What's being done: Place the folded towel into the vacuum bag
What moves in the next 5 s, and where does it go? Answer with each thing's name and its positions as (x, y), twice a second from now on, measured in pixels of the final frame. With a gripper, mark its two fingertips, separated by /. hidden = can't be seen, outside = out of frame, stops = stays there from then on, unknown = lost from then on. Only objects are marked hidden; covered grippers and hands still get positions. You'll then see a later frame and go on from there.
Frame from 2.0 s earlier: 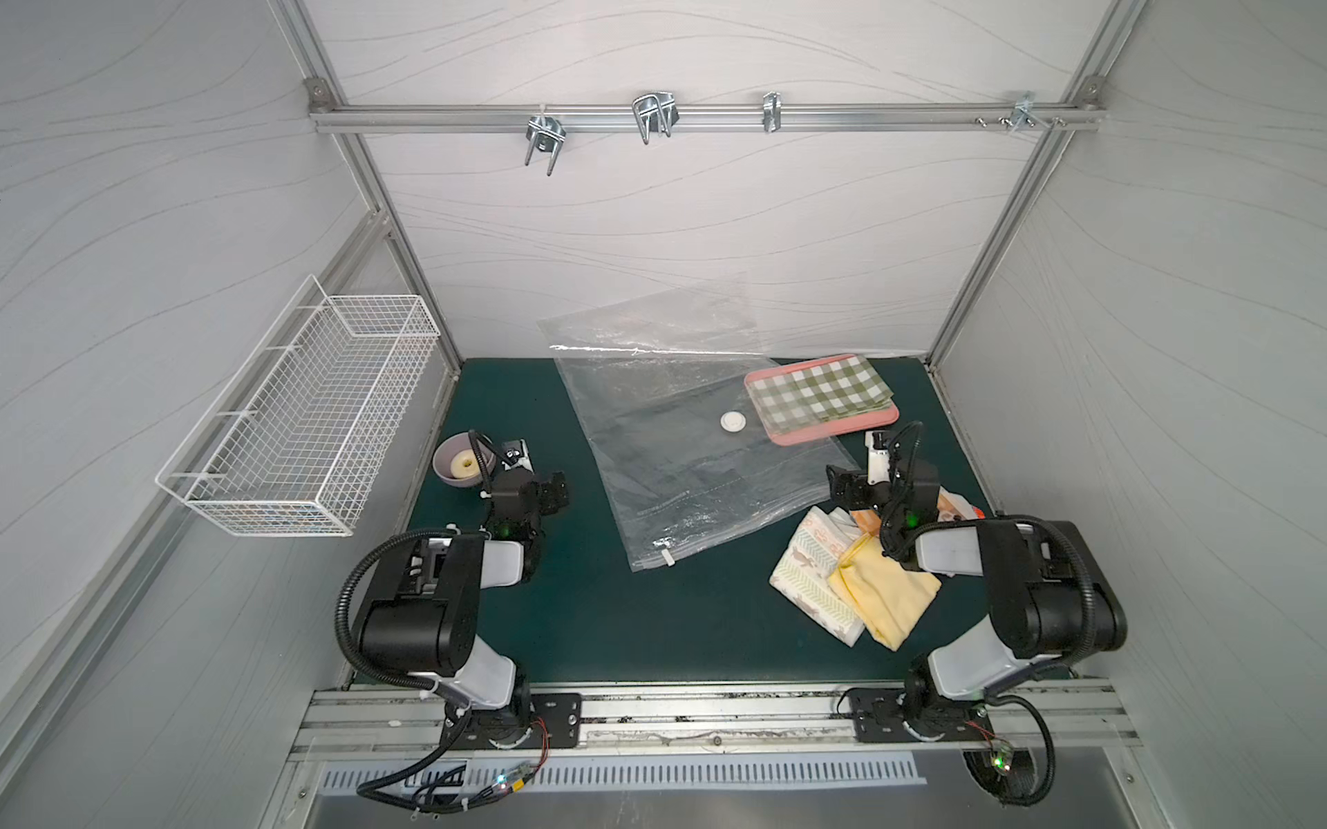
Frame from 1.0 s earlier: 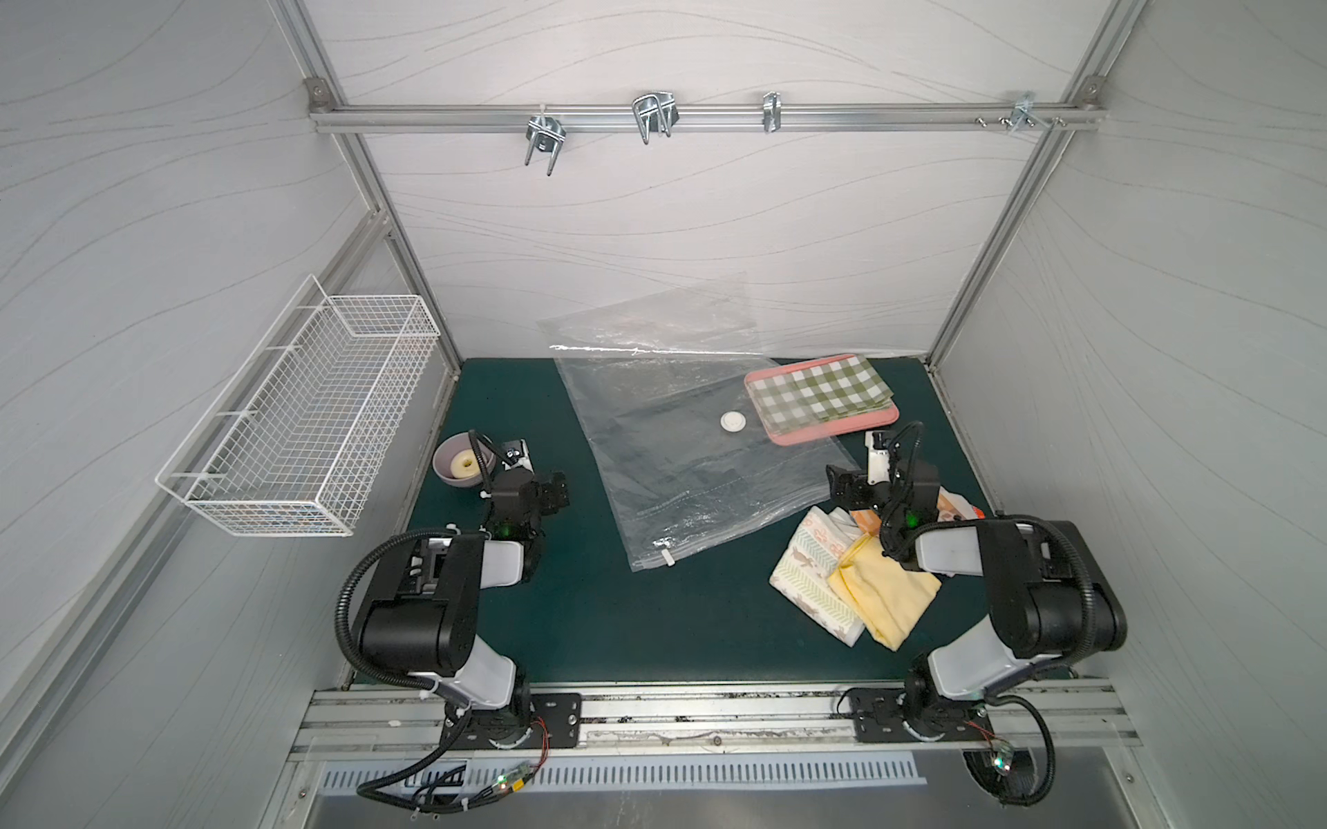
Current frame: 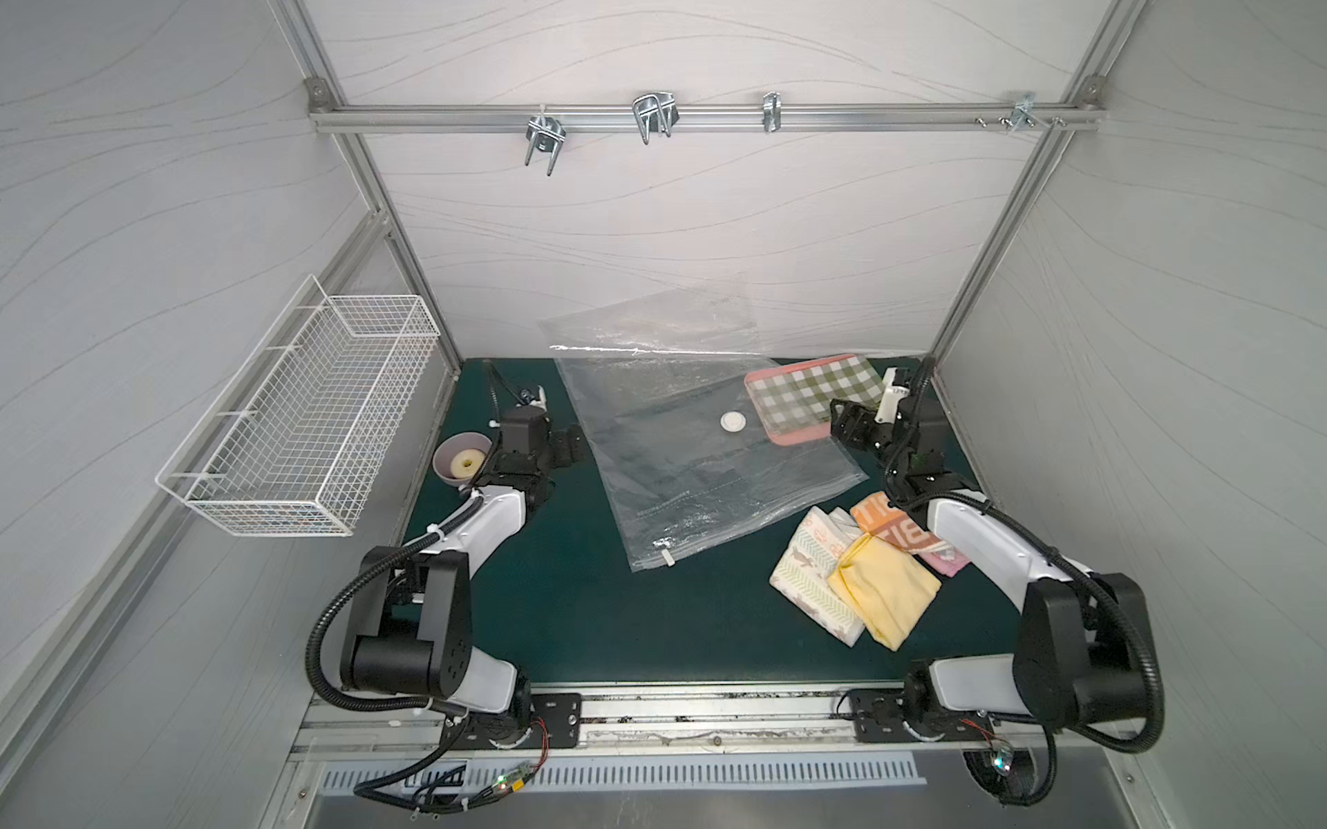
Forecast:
clear plastic vacuum bag: (686, 425) (686, 425) (686, 425) (684, 419) (675, 415) (668, 417) stops
yellow folded towel: (883, 589) (883, 589) (883, 589) (883, 589) (883, 589) (883, 589) (883, 589) (871, 581) (849, 562) (823, 543) (781, 523)
white patterned folded towel: (827, 574) (827, 574) (827, 574) (827, 574) (827, 574) (827, 574) (827, 574) (821, 567) (810, 555) (801, 545) (802, 545)
robot's left gripper: (528, 434)/(576, 429) (737, 498)/(771, 533) (739, 497)/(766, 527) (747, 495)/(758, 505) (715, 467)/(715, 467) (705, 468)/(705, 468) (699, 477)/(700, 477) (701, 480)/(701, 480) (701, 480)/(701, 480) (709, 481)/(709, 481) (717, 474)/(717, 474)
robot's right gripper: (835, 402)/(869, 413) (812, 452)/(841, 475) (813, 468)/(838, 495) (810, 466)/(834, 493) (808, 466)/(833, 491) (790, 481)/(821, 503) (819, 571)/(866, 591) (820, 582)/(869, 589) (841, 582)/(843, 582) (811, 494)/(812, 494) (744, 486)/(745, 486)

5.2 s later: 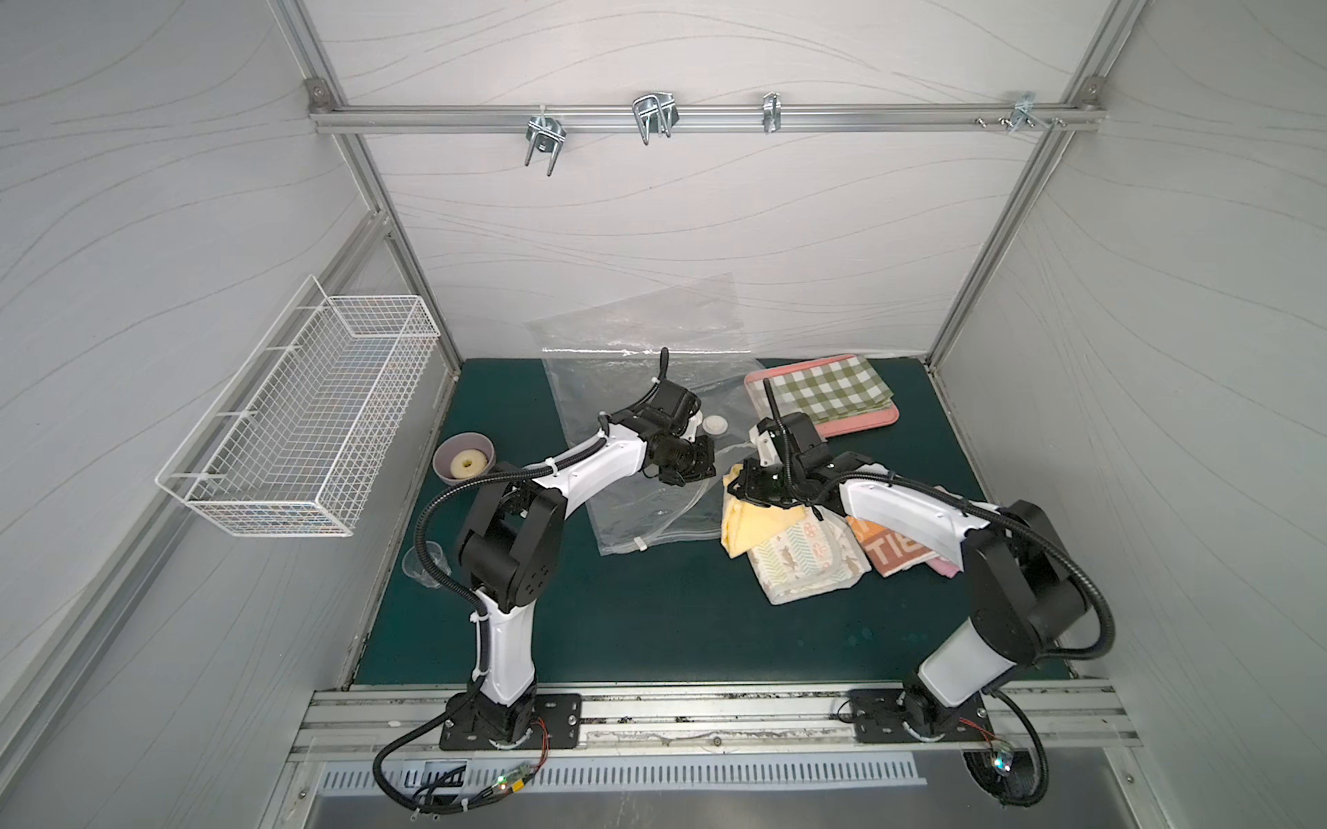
clear plastic vacuum bag: (657, 417) (636, 427) (612, 431) (608, 431) (608, 431) (615, 425) (647, 406) (623, 415) (628, 425) stops
yellow folded towel: (761, 514) (753, 491) (748, 477) (746, 473) (746, 470) (737, 467) (709, 461) (671, 464) (676, 473) stops
white patterned folded towel: (802, 545) (802, 545) (802, 545) (802, 545) (802, 545) (802, 545) (802, 545) (802, 545) (801, 545) (792, 539) (770, 524)
robot's left gripper: (713, 470)/(713, 470) (720, 459)/(720, 459) (725, 469)/(726, 469) (722, 469)/(723, 469) (723, 467)/(723, 467) (713, 454)/(714, 454) (685, 400)/(686, 400) (679, 388)/(679, 388) (714, 435)/(714, 435) (741, 470)/(741, 470) (739, 495)/(739, 495)
robot's right gripper: (730, 487)/(731, 488) (746, 457)/(747, 459) (724, 428)/(734, 447) (763, 436)/(779, 451) (784, 448)/(801, 458) (783, 438)/(784, 438) (777, 398)/(777, 399) (788, 423)/(804, 435) (818, 543)/(850, 565) (821, 555)/(850, 587) (798, 528)/(818, 553)

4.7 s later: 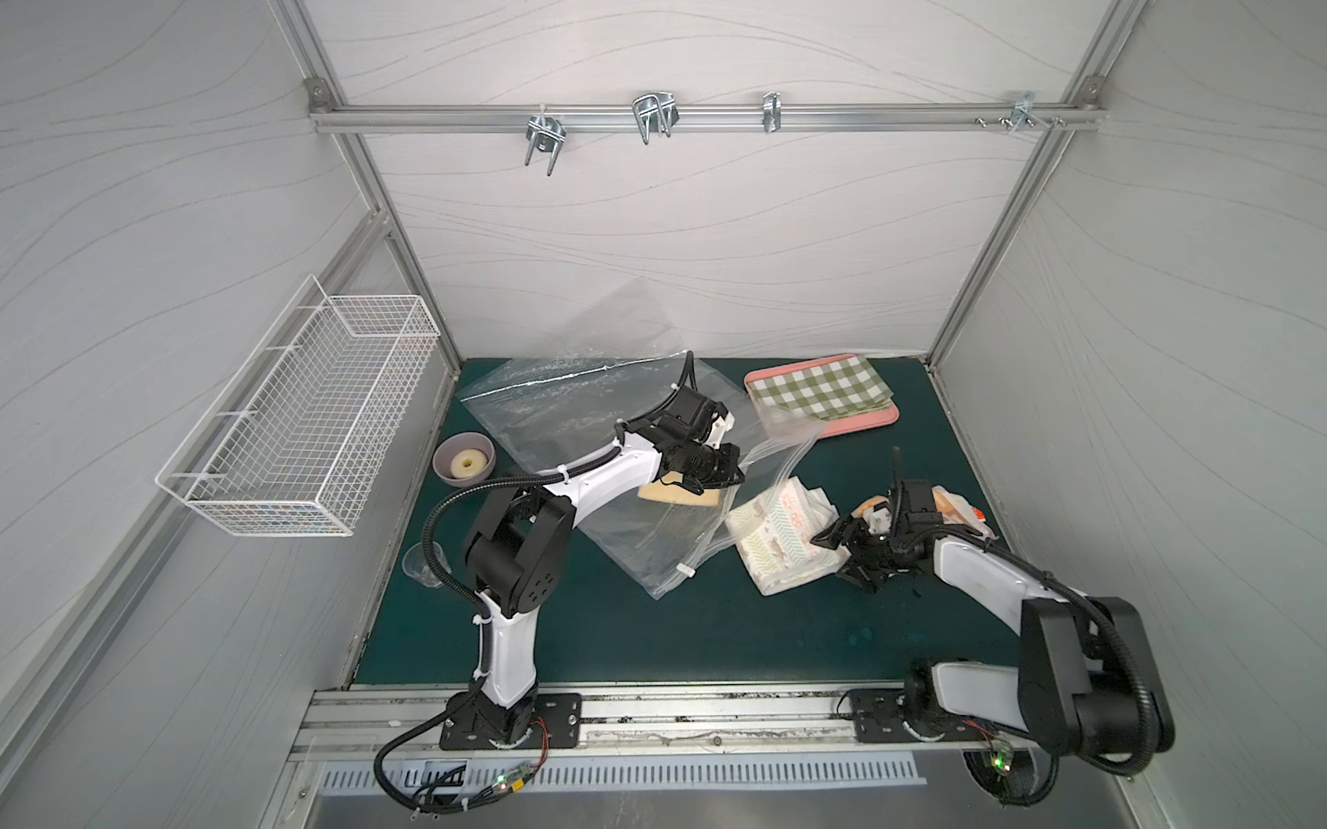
yellow folded towel: (682, 475) (682, 473) (682, 473) (672, 464) (669, 467) (678, 467) (669, 464) (654, 461) (645, 456) stops
white patterned folded towel: (786, 535) (759, 516) (758, 516) (800, 503) (802, 476) (770, 502) (752, 495) (733, 479) (706, 496) stops
robot's left gripper: (742, 477)/(742, 477) (739, 502)/(739, 502) (739, 509)/(740, 509) (730, 491)/(730, 491) (732, 480)/(732, 480) (743, 436)/(743, 436) (746, 460)/(747, 460) stops
robot's right gripper: (812, 543)/(835, 572) (787, 522)/(807, 545) (770, 516)/(779, 525) (812, 501)/(815, 503) (823, 469)/(825, 470) (779, 504)/(781, 506) (766, 471)/(768, 473) (751, 473)/(753, 476) (733, 490)/(746, 503) (786, 474)/(804, 485) (781, 490)/(781, 490)

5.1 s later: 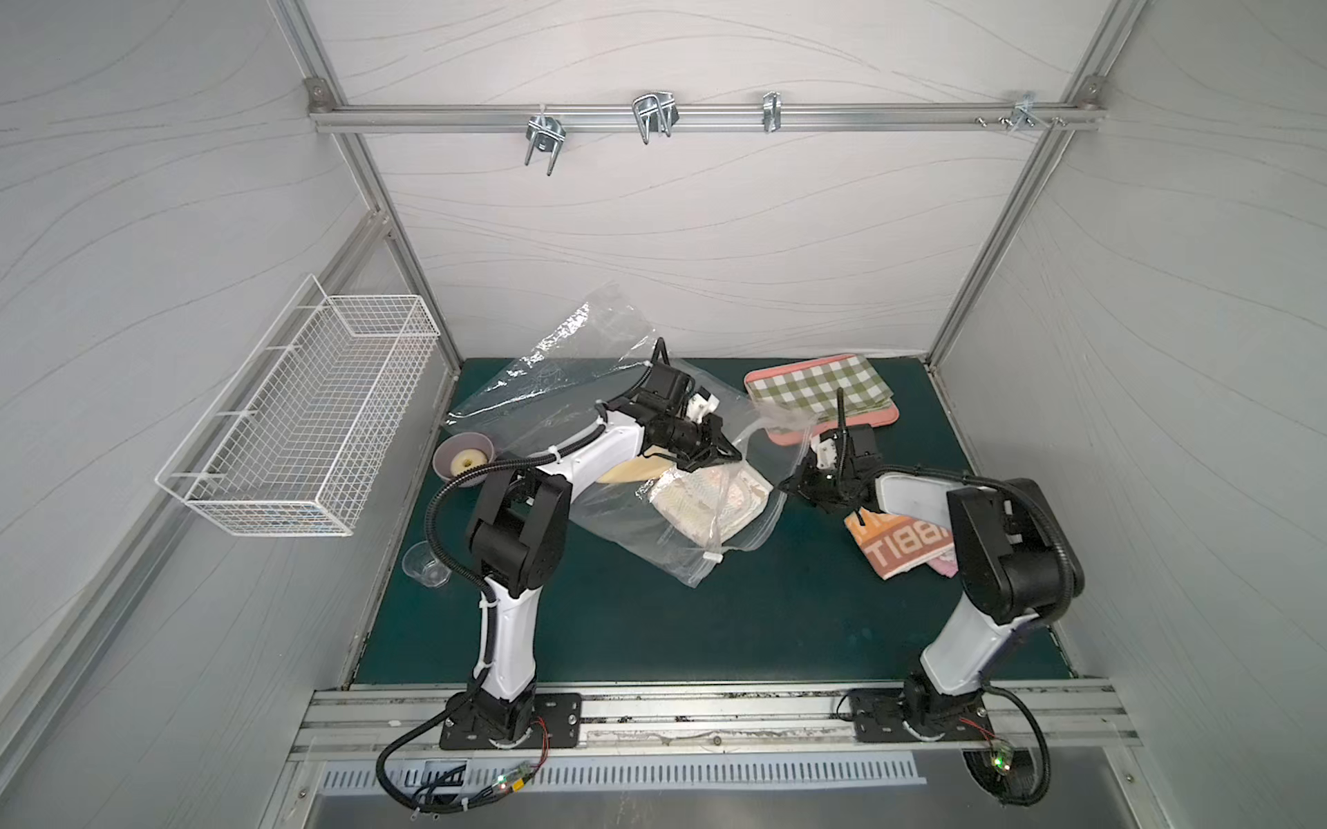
clear plastic vacuum bag: (624, 433) (668, 392) (666, 407) (665, 422) stops
yellow folded towel: (639, 456) (651, 408) (633, 402) (615, 396) (601, 392) stops
white patterned folded towel: (709, 499) (701, 423) (680, 430) (660, 438) (645, 444) stops
orange lettered folded towel: (910, 531) (910, 531) (898, 531) (886, 531) (838, 518) (821, 516) (820, 513) (816, 507) (806, 491) (831, 484) (811, 476)
pink folded towel: (943, 537) (943, 537) (940, 537) (936, 537) (896, 520) (868, 492) (862, 488) (857, 484) stops
robot's left gripper: (738, 455)/(738, 455) (684, 325)/(684, 325) (706, 358)/(706, 358) (748, 453)/(749, 453) (748, 450)/(748, 450) (746, 456)/(746, 456) (746, 456)/(746, 456) (746, 456)/(746, 456) (745, 464)/(746, 464) (738, 447)/(739, 447) (740, 444)/(740, 444)
robot's right gripper: (779, 486)/(779, 486) (782, 403)/(782, 403) (787, 404)/(789, 405) (889, 499)/(915, 526) (811, 512)/(836, 529) (832, 481)/(858, 505) (832, 520)/(857, 548) (821, 496)/(841, 521) (805, 484)/(812, 495) (836, 468)/(837, 468) (818, 448)/(818, 449)

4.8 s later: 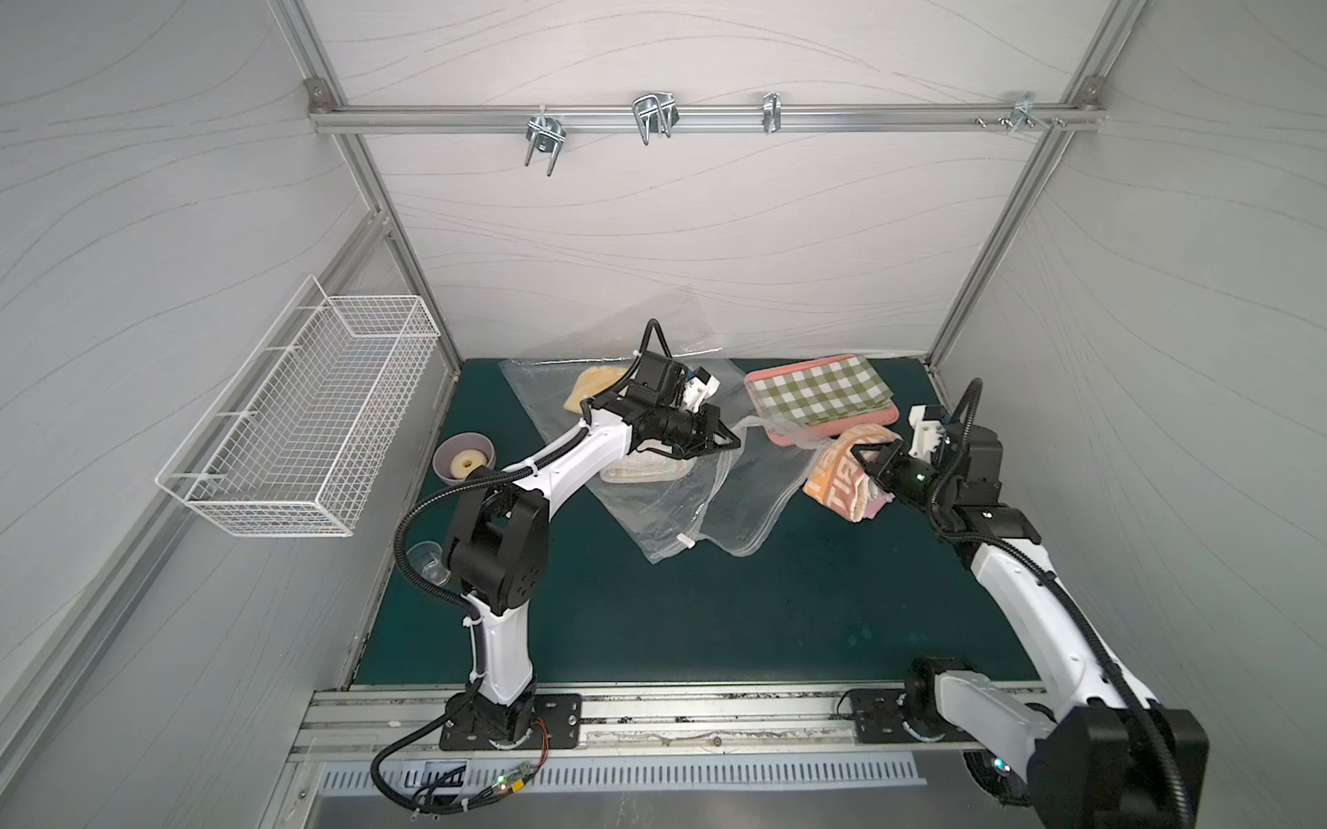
orange lettered folded towel: (850, 473) (758, 481) (748, 484) (740, 487) (740, 486) (740, 485) (737, 472) (729, 438) (717, 425) (712, 454) (715, 466)
robot's left gripper: (739, 443)/(739, 443) (742, 439)/(742, 439) (744, 439)/(744, 439) (766, 459)/(766, 458) (752, 454)/(752, 454) (750, 454)/(750, 454) (730, 439)/(731, 439) (685, 374)/(685, 374) (696, 329)/(696, 329) (719, 427)/(719, 427) (722, 428)/(722, 428)
robot's right gripper: (851, 449)/(852, 449) (776, 452)/(776, 452) (773, 502)/(774, 503) (739, 462)/(743, 467) (769, 449)/(789, 464) (808, 498)/(828, 512) (794, 489)/(795, 489) (781, 414)/(781, 414) (789, 427)/(790, 427) (859, 469)/(880, 495) (865, 493)/(885, 522)

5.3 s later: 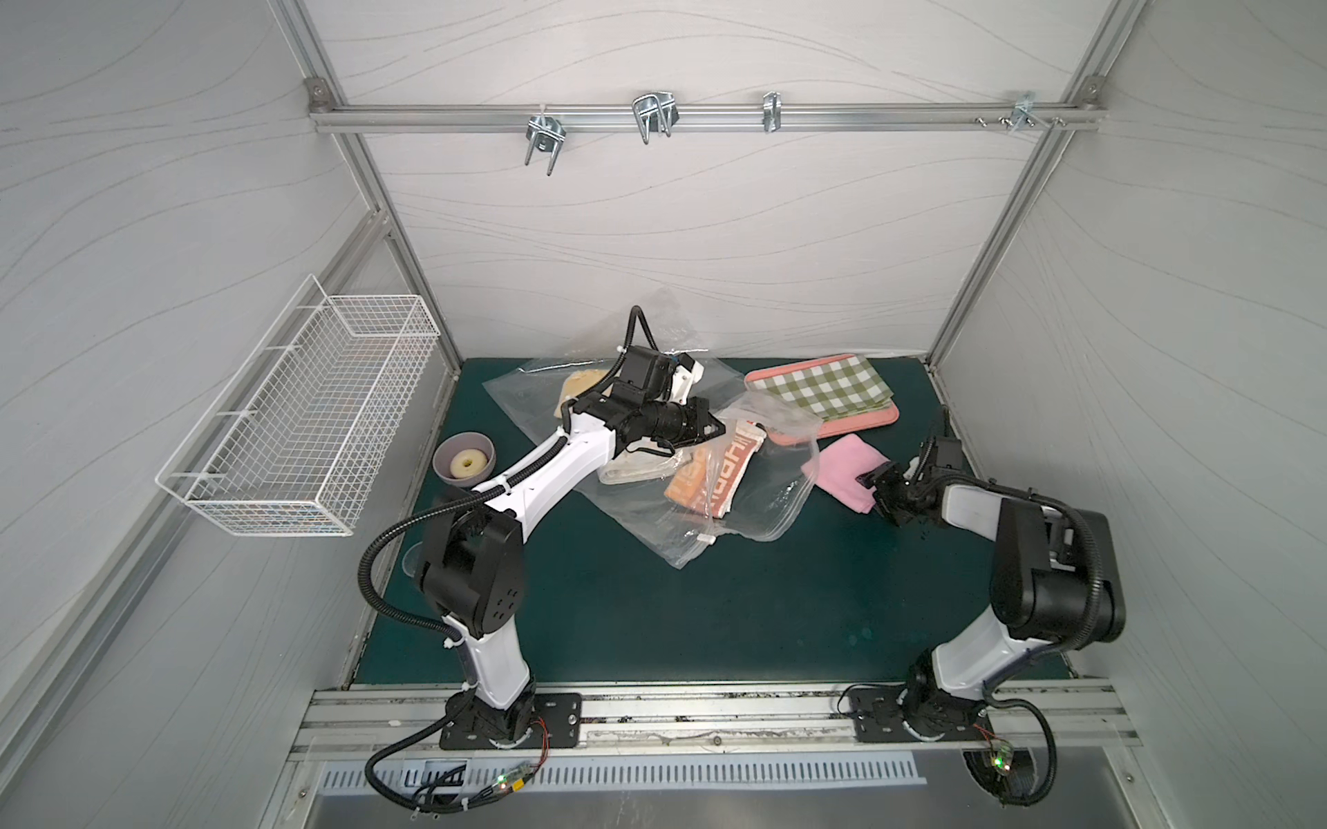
clear plastic vacuum bag: (657, 435) (657, 435) (657, 435) (657, 435) (653, 435) (649, 435) (648, 436) (651, 437) (653, 415) (659, 393) (653, 429)
orange lettered folded towel: (715, 466) (715, 466) (715, 466) (715, 466) (714, 467) (712, 468) (711, 468) (711, 468) (709, 442) (699, 410) (680, 444)
pink folded towel: (846, 473) (837, 468) (800, 454) (750, 457) (739, 470) (729, 480) (725, 487) (727, 491) (709, 457) (666, 415) (637, 450)
robot's left gripper: (722, 428)/(722, 428) (722, 427)/(722, 427) (722, 430)/(723, 430) (723, 431)/(723, 431) (728, 418)/(728, 418) (743, 429)/(744, 429) (747, 438)/(747, 438) (747, 438)/(747, 438) (726, 411)/(727, 411) (681, 274)/(681, 274) (771, 479)/(779, 480)
robot's right gripper: (856, 480)/(869, 502) (848, 493)/(849, 494) (819, 407)/(819, 407) (761, 456)/(762, 456) (749, 496)/(749, 496) (720, 464)/(734, 474) (788, 461)/(807, 473) (786, 500)/(794, 505) (769, 431)/(769, 432) (765, 360)/(765, 360) (790, 447)/(809, 464)

